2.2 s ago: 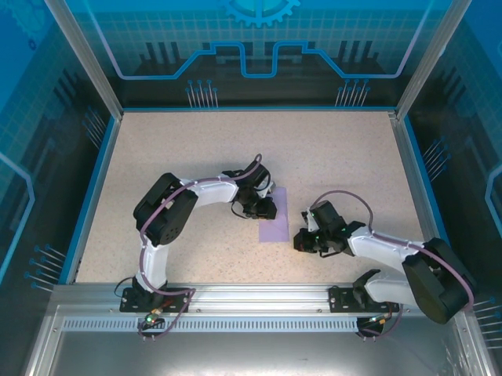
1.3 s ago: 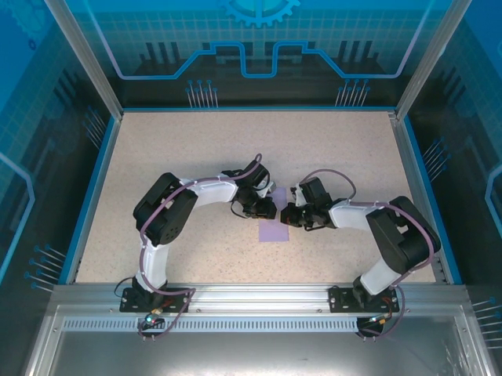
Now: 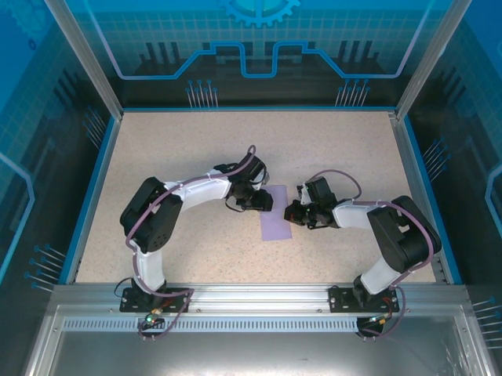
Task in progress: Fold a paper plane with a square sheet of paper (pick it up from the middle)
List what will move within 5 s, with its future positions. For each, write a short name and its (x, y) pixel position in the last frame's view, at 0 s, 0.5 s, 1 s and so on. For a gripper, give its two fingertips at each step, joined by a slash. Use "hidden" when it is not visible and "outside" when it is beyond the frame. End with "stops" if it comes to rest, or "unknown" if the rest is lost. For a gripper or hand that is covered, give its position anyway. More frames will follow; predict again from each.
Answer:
robot's left gripper: (258, 208)/(268, 209) (264, 214)/(274, 215) (264, 217)/(273, 217) (263, 216)/(274, 216) (261, 225)/(273, 223) (267, 225)/(278, 221) (261, 218)/(274, 215) (265, 221)/(278, 216) (265, 219)/(278, 216) (266, 217)/(279, 213) (271, 211)/(281, 208)

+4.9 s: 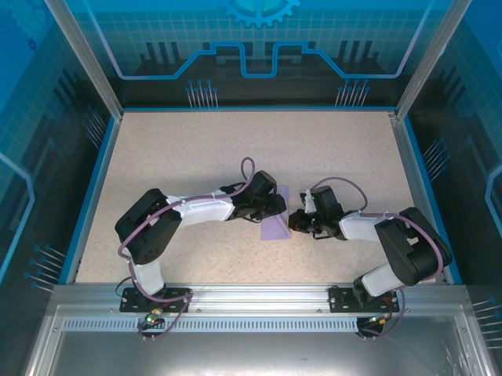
purple sheet of paper: (275, 212) (275, 212) (275, 212) (275, 208) (273, 200) (275, 190) (274, 188) (271, 193) (269, 193) (275, 186) (274, 188)
robot's left gripper: (270, 211)/(281, 208) (269, 215)/(275, 213) (269, 215)/(272, 214) (272, 209)/(272, 209) (273, 196)/(273, 196) (274, 188)/(274, 188) (272, 188)/(272, 188) (268, 191)/(268, 191) (264, 192)/(266, 191) (254, 194)/(263, 185) (230, 179)/(248, 168)
robot's right gripper: (289, 223)/(289, 223) (289, 223)/(289, 223) (289, 223)/(289, 223) (289, 224)/(294, 226) (283, 210)/(290, 219) (283, 201)/(288, 212) (280, 196)/(282, 208) (281, 196)/(282, 203) (281, 198)/(281, 201) (284, 196)/(284, 196) (292, 199)/(292, 199)

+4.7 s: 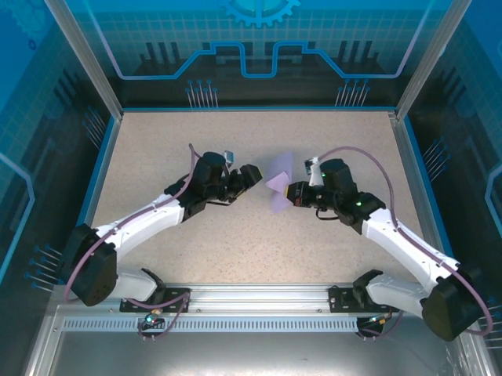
purple sheet of paper: (280, 182) (270, 192) (261, 202) (254, 212) (259, 218) stops
robot's left gripper: (247, 187)/(261, 176) (215, 177)/(233, 165) (207, 181)/(223, 169) (208, 191)/(224, 179) (236, 208)/(246, 204) (245, 210)/(252, 208) (243, 214)/(250, 213) stops
robot's right gripper: (287, 191)/(287, 191) (288, 205)/(288, 205) (263, 231)/(265, 228) (249, 241)/(261, 229) (270, 220)/(282, 217) (275, 223)/(286, 223) (274, 227)/(281, 228) (275, 230)/(284, 231) (273, 231)/(282, 232) (267, 232)/(276, 233) (265, 229)/(272, 231)

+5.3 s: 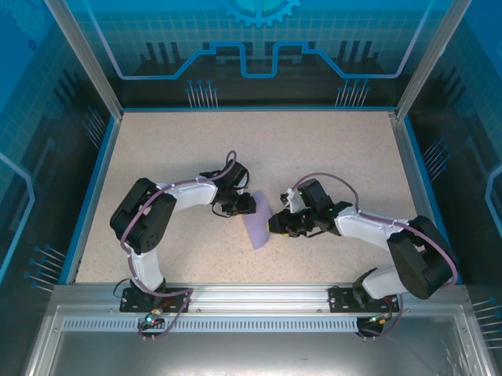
robot's right gripper: (267, 229)/(273, 231) (268, 232)/(272, 233) (272, 235)/(277, 237) (277, 237)/(279, 237) (271, 228)/(271, 228) (260, 222)/(260, 222) (259, 225)/(259, 225) (258, 225)/(258, 225) (258, 226)/(258, 226) (254, 224)/(254, 224) (254, 226)/(254, 226)

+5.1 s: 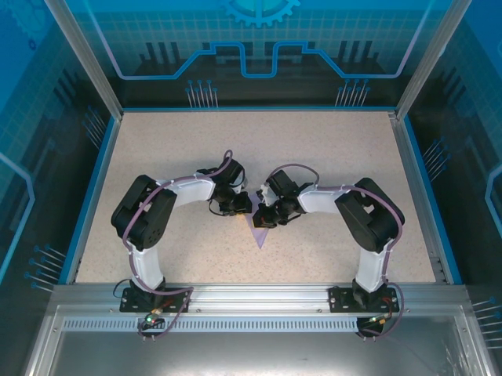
robot's left gripper: (245, 214)/(249, 213) (245, 214)/(249, 213) (246, 213)/(250, 213) (246, 213)/(250, 213) (246, 213)/(250, 213) (246, 213)/(250, 213) (246, 213)/(250, 213) (240, 207)/(244, 207) (234, 223)/(237, 223) (254, 238)/(254, 238) (259, 235)/(259, 235)

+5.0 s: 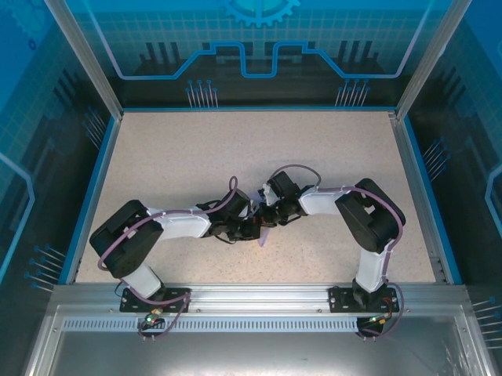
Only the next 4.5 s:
purple sheet of paper: (258, 213) (259, 213) (270, 215) (278, 217) stops
robot's left gripper: (259, 235)/(259, 235) (259, 236)/(259, 236) (260, 236)/(260, 236) (262, 235)/(262, 235) (263, 235)/(263, 235) (263, 235)/(263, 235) (262, 236)/(262, 236) (270, 230)/(270, 230) (269, 237)/(269, 237) (269, 240)/(269, 240)
robot's right gripper: (255, 225)/(255, 225) (255, 225)/(256, 225) (261, 224)/(266, 224) (270, 220)/(276, 221) (278, 226)/(280, 226) (279, 228)/(281, 228) stops

